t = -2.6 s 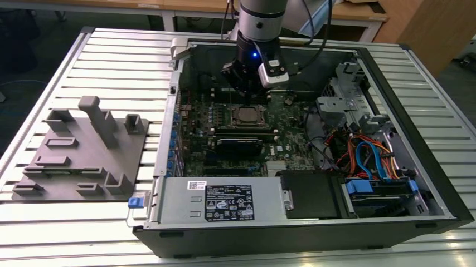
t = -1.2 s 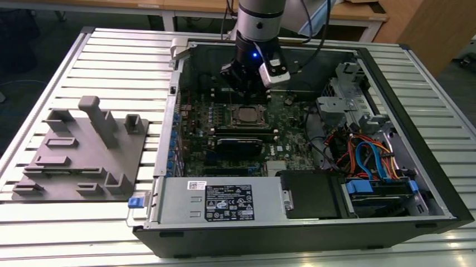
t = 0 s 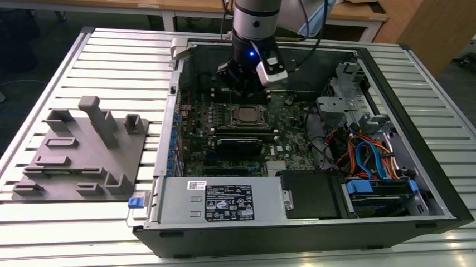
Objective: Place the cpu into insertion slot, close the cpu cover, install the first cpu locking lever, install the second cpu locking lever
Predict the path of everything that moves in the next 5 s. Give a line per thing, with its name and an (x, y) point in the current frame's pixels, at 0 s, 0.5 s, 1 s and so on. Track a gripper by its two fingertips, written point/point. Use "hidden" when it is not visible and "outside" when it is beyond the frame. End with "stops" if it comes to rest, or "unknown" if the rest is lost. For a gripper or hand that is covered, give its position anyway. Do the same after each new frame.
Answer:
gripper: (243, 107)/(243, 107) (241, 106)/(241, 106) (233, 106)/(233, 106) (233, 106)/(232, 106) (232, 106)/(232, 106) (232, 105)/(232, 105) (229, 105)/(229, 105) stops

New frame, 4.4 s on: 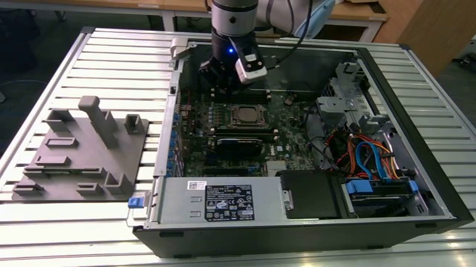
gripper: (228, 105)/(228, 105) (228, 105)/(228, 105) (226, 105)/(226, 105) (225, 103)/(225, 103) (225, 101)/(225, 101) (224, 99)/(224, 99) (224, 97)/(224, 97) stops

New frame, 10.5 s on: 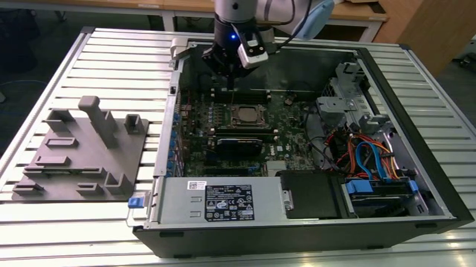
metal cpu locking lever: (233, 95) (236, 96) (238, 97) (241, 97) (244, 98) stops

